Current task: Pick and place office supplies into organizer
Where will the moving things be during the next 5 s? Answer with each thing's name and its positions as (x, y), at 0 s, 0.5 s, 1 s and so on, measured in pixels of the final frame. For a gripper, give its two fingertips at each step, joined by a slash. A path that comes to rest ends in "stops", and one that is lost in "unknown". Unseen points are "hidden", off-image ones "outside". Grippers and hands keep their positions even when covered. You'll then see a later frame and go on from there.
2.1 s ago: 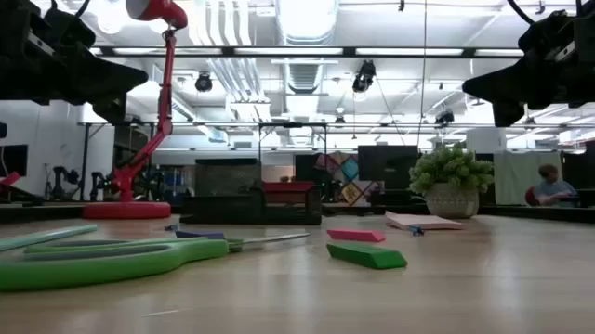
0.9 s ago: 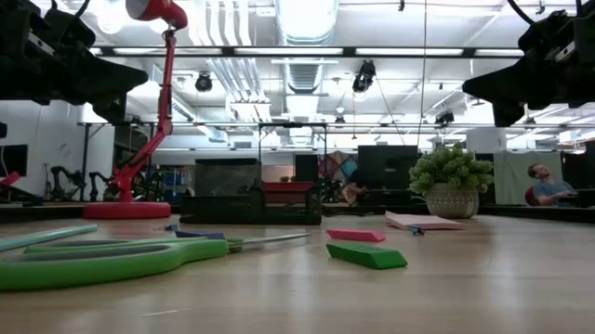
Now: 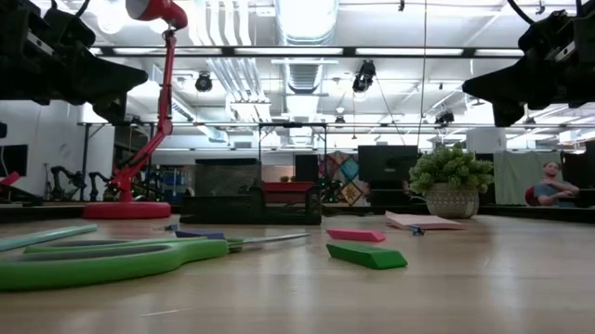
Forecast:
left gripper: (147, 75)/(145, 79) (147, 75)/(145, 79) (147, 73)/(145, 77) (147, 71)/(145, 75) (147, 69)/(145, 73) (146, 43)/(143, 48) (145, 17)/(142, 23) (154, 6)/(150, 14) (162, 2)/(157, 10) (162, 0)/(157, 6) (161, 0)/(156, 5)
right gripper: (463, 85)/(464, 89) (463, 85)/(464, 89) (463, 84)/(464, 88) (463, 83)/(464, 87) (463, 83)/(464, 86) (465, 62)/(463, 70) (466, 42)/(462, 54) (458, 39)/(458, 52) (441, 29)/(440, 41) (422, 41)/(423, 43) (414, 79)/(416, 71)

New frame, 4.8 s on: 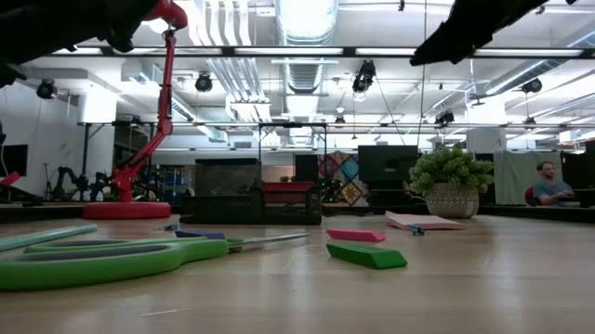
right gripper: (411, 62)/(416, 53) (418, 105)/(418, 97) (425, 147)/(420, 141) (431, 189)/(422, 186) (425, 213)/(413, 206) (427, 227)/(415, 215) (427, 231)/(415, 217) (426, 231)/(417, 221) (428, 230)/(425, 223) (431, 223)/(428, 220) (422, 202)/(420, 200)

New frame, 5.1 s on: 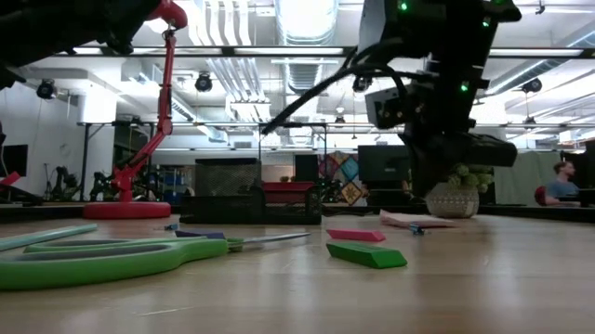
pink sticky note pad: (417, 220) (417, 221) (417, 221) (417, 221) (417, 221) (417, 221) (419, 221) (422, 221) (426, 221) stops
right gripper: (420, 197)/(417, 195) (407, 193)/(403, 190) (377, 181)/(370, 180) (382, 185)/(363, 186) (392, 193)/(368, 194) (401, 202)/(372, 203) (406, 209)/(377, 211) (407, 216)/(384, 219) (404, 219)/(390, 223) (399, 221)/(395, 223) (400, 215)/(396, 215)

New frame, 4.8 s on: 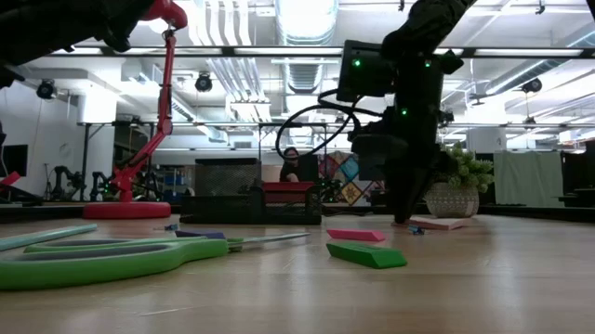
pink sticky note pad: (430, 222) (423, 214) (396, 193) (388, 207) (381, 220) (377, 225) (377, 225) (376, 226) (373, 226) (371, 226) (369, 224)
right gripper: (403, 222)/(399, 223) (397, 204)/(392, 204) (385, 161)/(380, 161) (368, 139)/(363, 137) (351, 116)/(346, 113) (349, 143)/(344, 140) (356, 205)/(352, 201) (362, 230)/(353, 220) (360, 232)/(354, 225) (359, 231)/(354, 226) (360, 225)/(356, 222)

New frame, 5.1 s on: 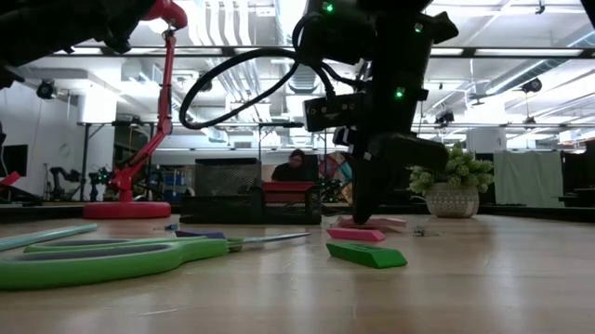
pink sticky note pad: (368, 224) (363, 214) (360, 208) (360, 207) (360, 202) (359, 199) (357, 196) (354, 218) (353, 224) stops
right gripper: (361, 224)/(357, 221) (357, 206)/(353, 203) (353, 193)/(350, 191) (354, 191)/(350, 188) (353, 182)/(350, 180) (351, 176)/(349, 173) (351, 170)/(348, 167) (349, 160)/(346, 157) (339, 163)/(334, 157) (339, 205)/(334, 198) (337, 223)/(334, 217)

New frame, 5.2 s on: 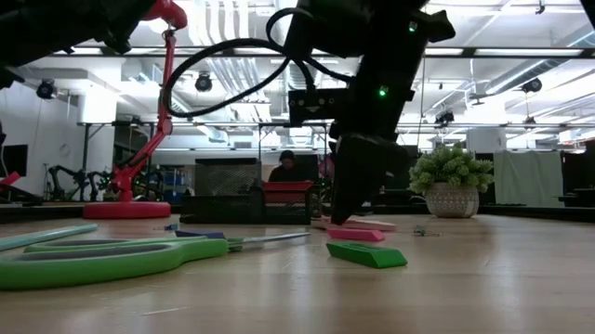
pink sticky note pad: (353, 224) (353, 224) (354, 224) (354, 222) (353, 217) (352, 210) (351, 199) (338, 174) (312, 147) (298, 150) (288, 156)
right gripper: (337, 225)/(334, 218) (340, 232)/(337, 222) (337, 231)/(334, 224) (337, 230)/(334, 225) (338, 218)/(335, 214) (339, 199)/(336, 196) (339, 180)/(337, 177) (329, 149)/(325, 147) (307, 124)/(303, 122) (300, 134)/(297, 131) (297, 137)/(293, 134)

